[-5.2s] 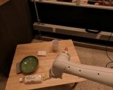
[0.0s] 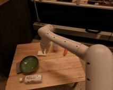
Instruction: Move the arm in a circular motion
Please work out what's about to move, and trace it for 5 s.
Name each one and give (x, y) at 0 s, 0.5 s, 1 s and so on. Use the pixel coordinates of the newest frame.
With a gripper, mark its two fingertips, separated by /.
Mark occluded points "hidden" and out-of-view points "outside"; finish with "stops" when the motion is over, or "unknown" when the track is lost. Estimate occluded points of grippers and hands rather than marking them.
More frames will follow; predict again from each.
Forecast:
robot's right gripper: (46, 53)/(42, 54) (48, 52)/(47, 52) (50, 53)/(49, 53) (53, 54)/(52, 54) (56, 56)/(55, 56) (55, 60)/(54, 60) (50, 62)/(49, 62) (45, 62)/(44, 62) (41, 60)/(40, 60) (44, 56)/(44, 56) (47, 54)/(46, 54)

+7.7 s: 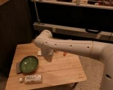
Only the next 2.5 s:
robot's right gripper: (48, 61)/(48, 61) (44, 61)/(43, 61) (47, 58)/(46, 58) (52, 56)/(49, 55) (63, 55)/(62, 55) (72, 62)/(71, 61)

